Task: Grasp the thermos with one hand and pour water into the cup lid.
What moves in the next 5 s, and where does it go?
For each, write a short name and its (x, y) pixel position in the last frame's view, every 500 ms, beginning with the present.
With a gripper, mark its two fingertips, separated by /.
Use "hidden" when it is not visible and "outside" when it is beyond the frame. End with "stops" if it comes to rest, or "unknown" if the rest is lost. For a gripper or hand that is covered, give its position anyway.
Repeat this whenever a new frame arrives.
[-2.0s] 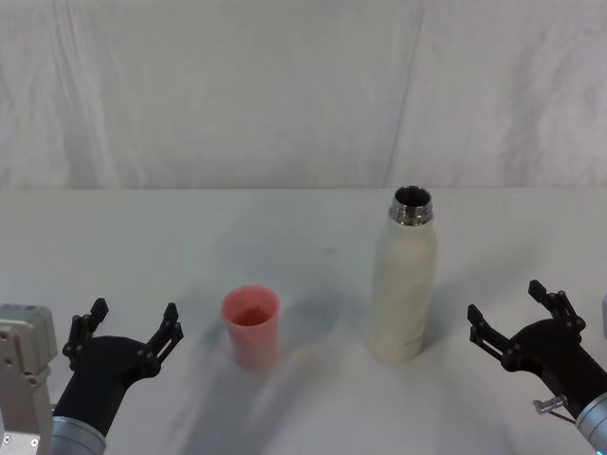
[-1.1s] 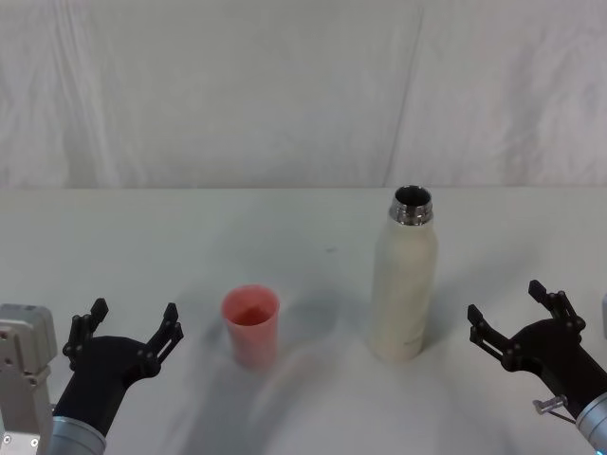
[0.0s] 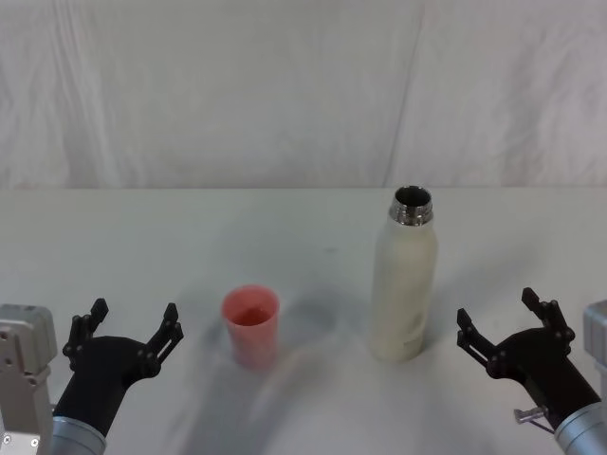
robot's right gripper: (461, 298)/(523, 280) (454, 300)/(520, 287) (454, 300)/(520, 287) (454, 300)/(520, 287) (454, 300)/(520, 287) (454, 300)/(520, 287) (454, 300)/(520, 287) (454, 300)/(520, 287) (454, 300)/(520, 287) (436, 278)/(500, 264) (413, 258)/(473, 239)

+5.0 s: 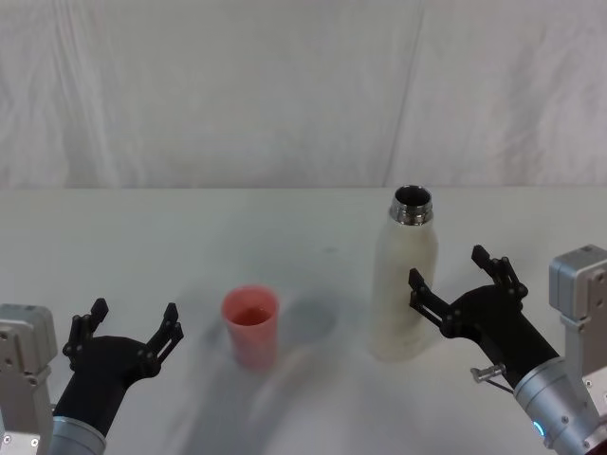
robot's right gripper: (413, 258)/(473, 239) (403, 258)/(461, 237) (403, 258)/(461, 237) (408, 269)/(465, 248) (395, 278)/(451, 255) (391, 271)/(446, 249) (384, 264)/(438, 242) (375, 263)/(428, 241) (376, 254)/(429, 236) (368, 256)/(421, 238) (362, 257)/(414, 238)

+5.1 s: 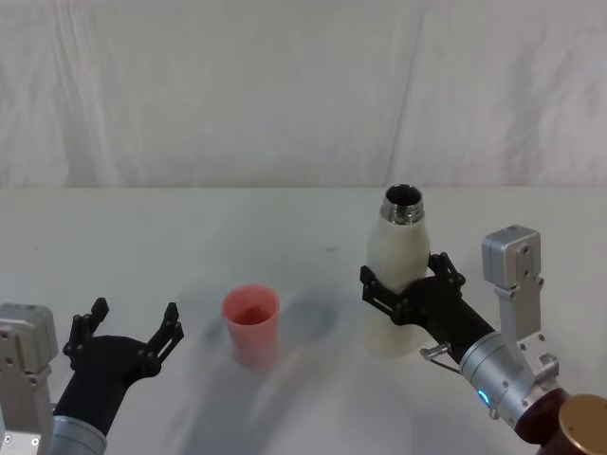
cream thermos bottle: (396, 274) (397, 274) (397, 274) (400, 269) (402, 252) (385, 237) (358, 238) (345, 242) (339, 244) (334, 243) (336, 239)
robot's right gripper: (362, 257)/(414, 238) (363, 257)/(413, 238) (363, 256)/(414, 238) (366, 253)/(416, 232) (367, 251)/(414, 214) (352, 241)/(394, 192) (323, 254)/(357, 199) (311, 256)/(339, 201) (307, 262)/(330, 206) (302, 255)/(322, 201) (307, 253)/(323, 200)

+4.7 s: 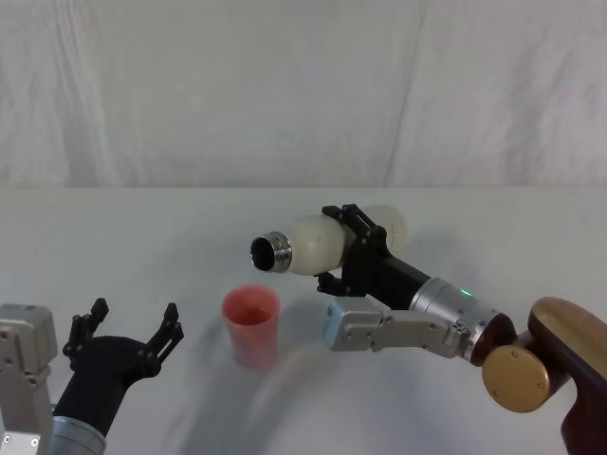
cream thermos bottle: (332, 241) (339, 238) (339, 239) (334, 235) (334, 232) (332, 229) (331, 227) (333, 226) (336, 225) stops
robot's right gripper: (302, 255)/(320, 201) (311, 253)/(326, 200) (313, 255)/(326, 203) (306, 251)/(317, 199) (307, 246)/(315, 195) (306, 244)/(313, 193) (305, 241)/(311, 191) (307, 241)/(312, 191) (311, 240)/(315, 191) stops

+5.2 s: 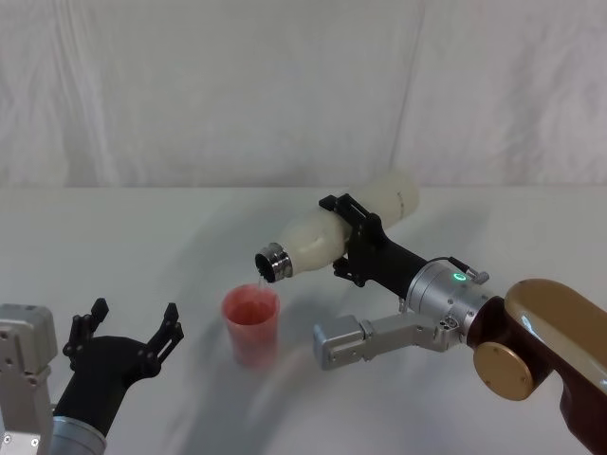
cream thermos bottle: (340, 226) (340, 227) (340, 229) (341, 234) (350, 237) (371, 232) (392, 228) (410, 232) (419, 249) (427, 253) (433, 253)
robot's right gripper: (316, 242)/(317, 193) (316, 243)/(317, 195) (316, 245)/(317, 196) (318, 250)/(321, 201) (309, 259)/(323, 203) (319, 239)/(353, 184) (356, 224)/(403, 184) (375, 215)/(426, 192) (384, 234)/(434, 215) (394, 233)/(445, 217) (401, 229)/(452, 217)

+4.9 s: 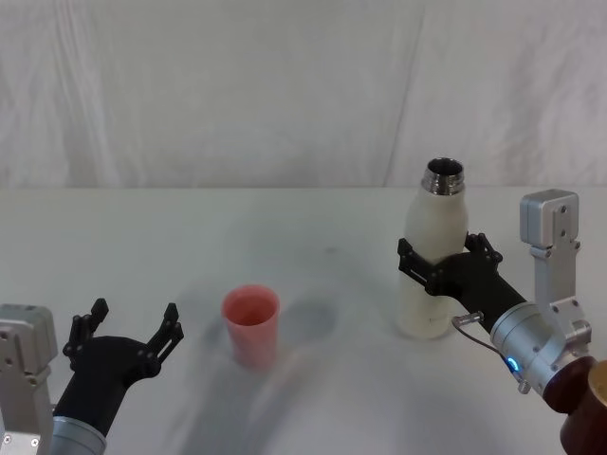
cream thermos bottle: (433, 252) (429, 255) (425, 258) (425, 261) stops
robot's right gripper: (401, 229)/(452, 218) (397, 232)/(448, 220) (393, 236)/(443, 223) (392, 239)/(442, 226) (391, 240)/(442, 227) (391, 240)/(443, 226) (391, 240)/(443, 226) (395, 246)/(448, 232) (404, 259)/(456, 245) (420, 275)/(474, 259) (458, 281)/(516, 267)

